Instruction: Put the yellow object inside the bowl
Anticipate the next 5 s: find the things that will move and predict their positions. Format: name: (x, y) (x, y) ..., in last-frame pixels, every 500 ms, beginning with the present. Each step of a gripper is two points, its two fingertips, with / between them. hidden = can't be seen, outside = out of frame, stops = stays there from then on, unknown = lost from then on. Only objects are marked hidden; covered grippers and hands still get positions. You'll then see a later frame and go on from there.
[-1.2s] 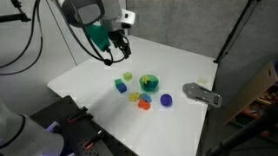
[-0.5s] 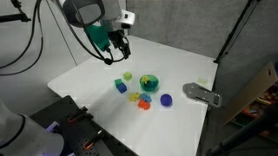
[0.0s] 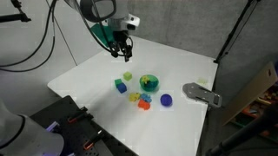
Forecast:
gripper: (126, 62)/(118, 53) (129, 71)/(122, 63) (132, 78)/(125, 71) (133, 84)/(126, 77) (135, 90)/(129, 83) (135, 93)/(130, 86) (135, 93)/(130, 86) (137, 95)/(132, 88) (137, 97)/(132, 90) (136, 99)/(132, 91) (136, 100)/(133, 93)

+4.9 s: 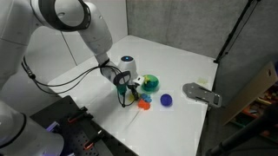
yellow animal-shaped toy: (134, 97) (134, 95) (135, 91) (138, 85) (142, 81) (145, 80) stops
gripper: (136, 100)/(133, 92) (136, 99)/(134, 94) (137, 94)/(135, 89) (140, 88)/(138, 83) (144, 84)/(142, 80) (148, 83)/(146, 79) (150, 85)/(146, 77) (150, 81)/(146, 73) (146, 78)/(140, 70) (138, 79)/(131, 71) (133, 72)/(125, 66)

